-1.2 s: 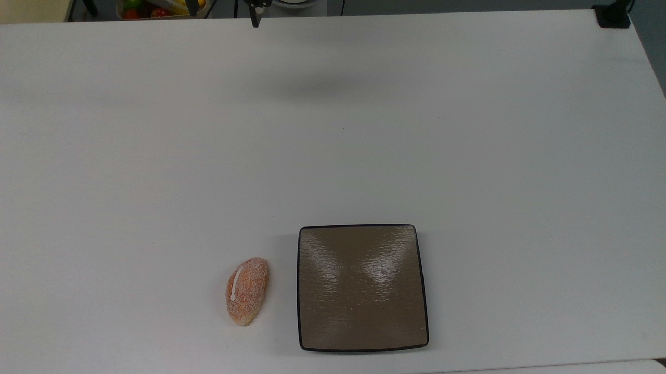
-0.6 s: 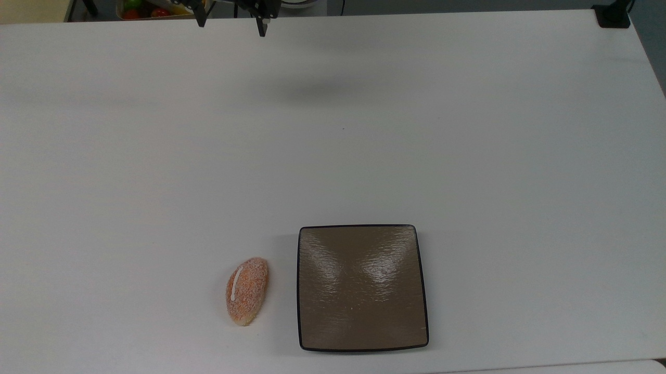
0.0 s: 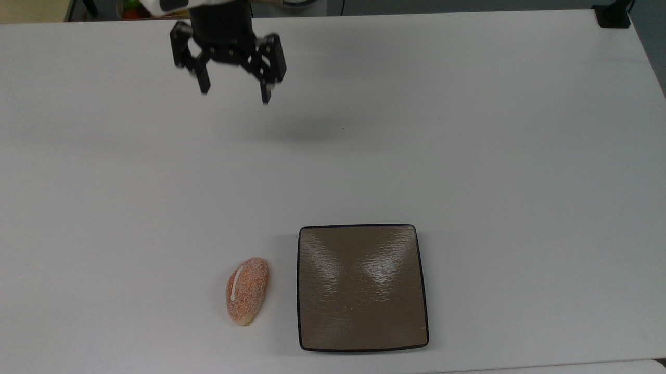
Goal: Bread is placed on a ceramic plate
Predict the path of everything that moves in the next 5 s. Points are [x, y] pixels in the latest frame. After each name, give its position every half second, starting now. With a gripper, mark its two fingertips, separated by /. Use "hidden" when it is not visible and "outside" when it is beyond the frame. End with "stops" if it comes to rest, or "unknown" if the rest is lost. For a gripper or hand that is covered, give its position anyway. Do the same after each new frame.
bread roll: [248, 291] [248, 291] [248, 291] [248, 291] [251, 293] [250, 294] [244, 296] [258, 295] [312, 290] [348, 288] [349, 286]
gripper: [209, 89]/[264, 97] [197, 176]/[249, 190] [198, 233]/[245, 251] [206, 255]/[250, 274] [213, 269]/[257, 287] [234, 283]/[258, 291] [237, 286]/[249, 291] [230, 285]/[245, 290] [310, 280]/[326, 284] [336, 280]/[357, 283] [329, 278]/[370, 284]

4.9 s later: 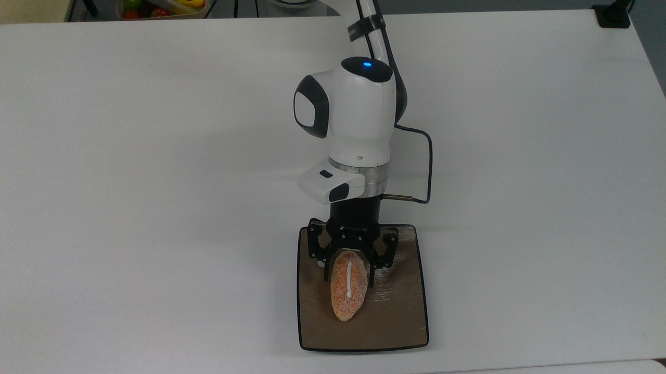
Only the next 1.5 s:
gripper: [329, 278]/[370, 284] [313, 271]/[369, 279] [278, 218]/[334, 232] [274, 126]/[328, 133]

